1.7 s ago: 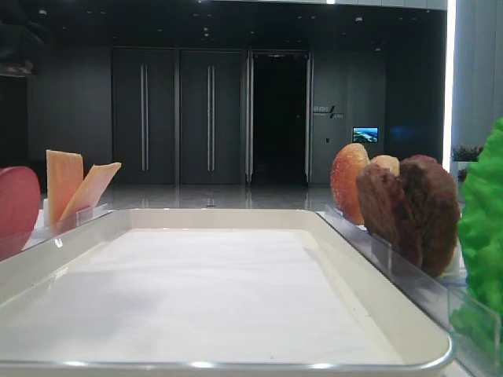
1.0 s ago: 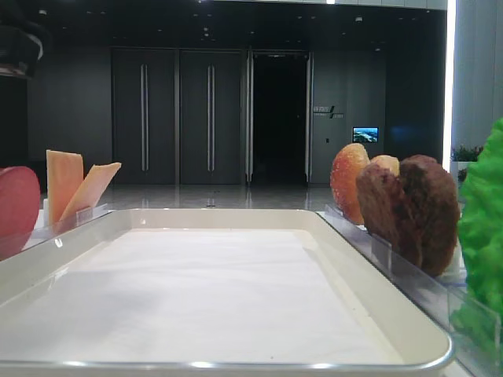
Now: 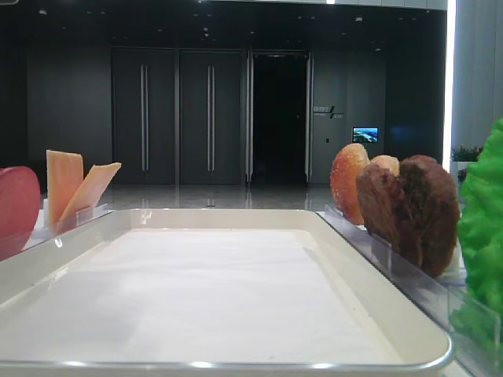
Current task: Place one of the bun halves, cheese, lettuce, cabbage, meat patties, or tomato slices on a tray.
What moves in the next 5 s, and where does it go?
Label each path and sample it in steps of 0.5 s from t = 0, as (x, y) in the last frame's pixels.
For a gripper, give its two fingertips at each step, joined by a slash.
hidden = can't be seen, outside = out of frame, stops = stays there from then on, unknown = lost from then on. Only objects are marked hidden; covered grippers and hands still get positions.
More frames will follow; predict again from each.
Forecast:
bun half with pale cut face: hidden hidden (62, 133) (158, 125) (200, 193) (211, 240) (202, 255) (179, 294) (171, 307) stops
black robot gripper: outside outside (23, 94)/(59, 84) (116, 97)/(154, 82) (157, 166)/(194, 149) (167, 213)/(204, 196) (143, 240)/(206, 207) (84, 244)/(179, 205) (16, 190)/(111, 161) (0, 99)/(37, 80) (0, 63)/(28, 47)

